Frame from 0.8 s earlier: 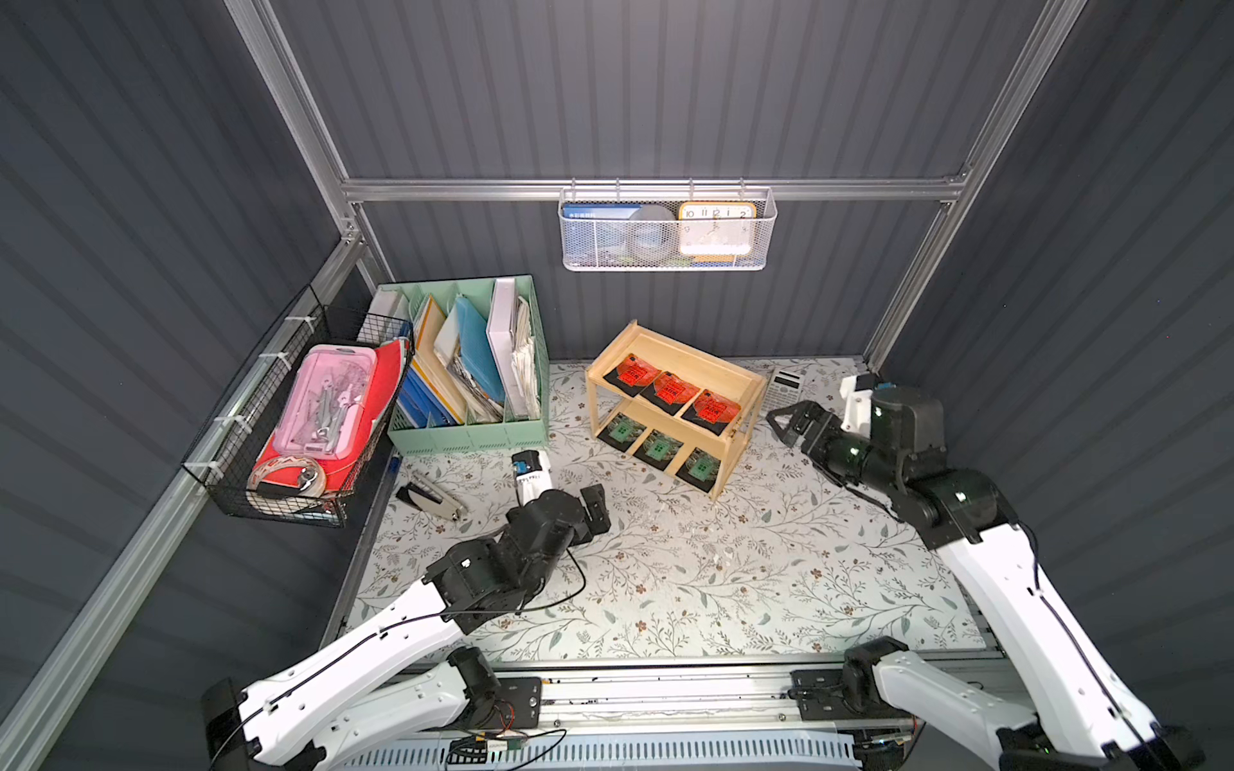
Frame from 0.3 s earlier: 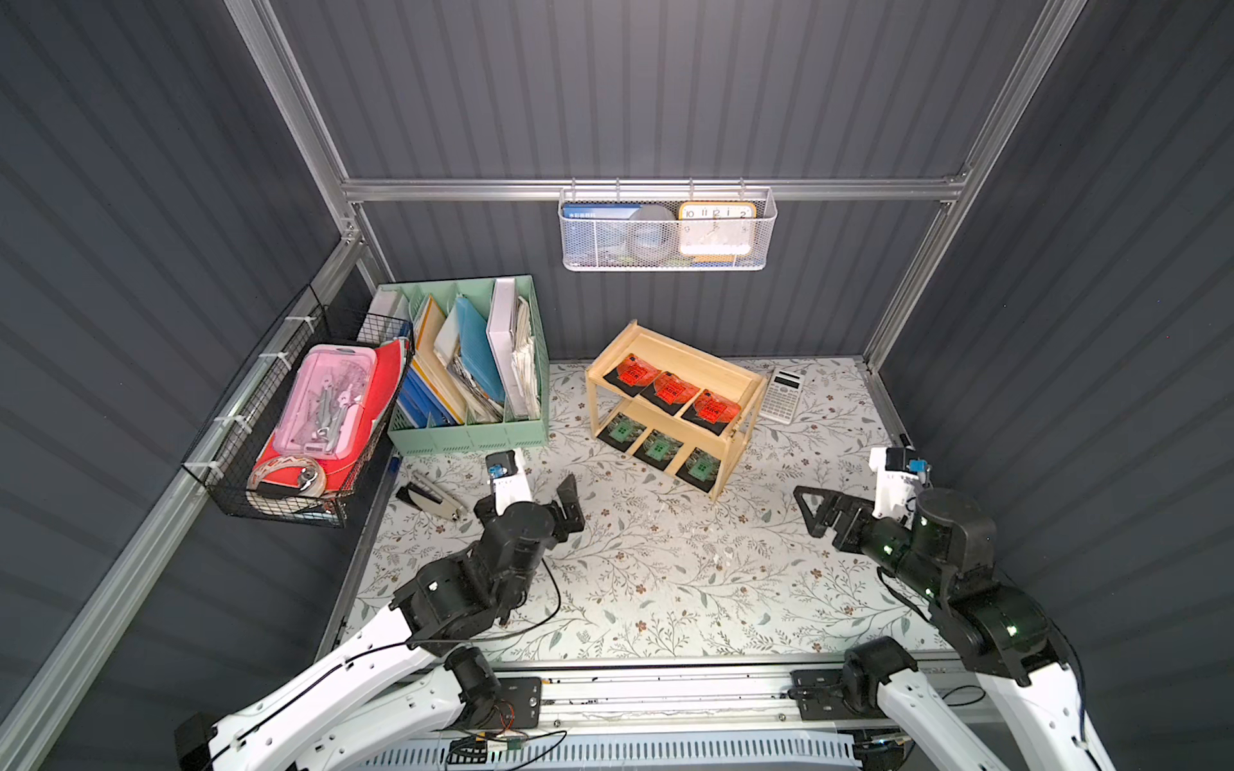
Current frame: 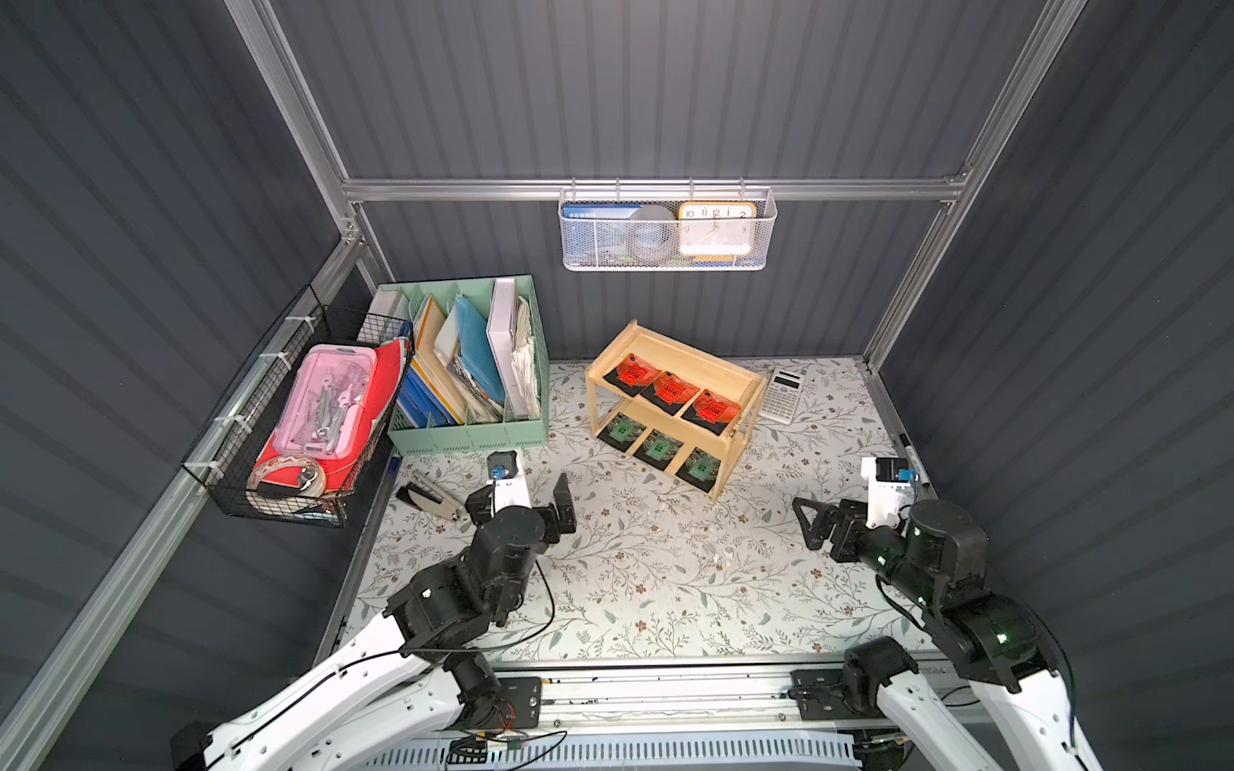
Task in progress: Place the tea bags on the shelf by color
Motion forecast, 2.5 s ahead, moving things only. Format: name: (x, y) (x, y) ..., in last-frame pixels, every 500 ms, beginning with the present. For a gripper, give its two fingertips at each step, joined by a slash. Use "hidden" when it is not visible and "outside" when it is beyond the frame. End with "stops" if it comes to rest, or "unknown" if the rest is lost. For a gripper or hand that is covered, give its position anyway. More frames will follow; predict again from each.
robot's left gripper: (502, 482)/(562, 475) (473, 495)/(532, 488) (453, 486)/(502, 472) (466, 474)/(511, 465) (457, 463)/(501, 452) (456, 464)/(500, 453)
robot's right gripper: (794, 500)/(839, 502) (795, 498)/(846, 502) (797, 482)/(848, 488) (806, 465)/(854, 474) (791, 463)/(836, 470) (787, 459)/(831, 464)

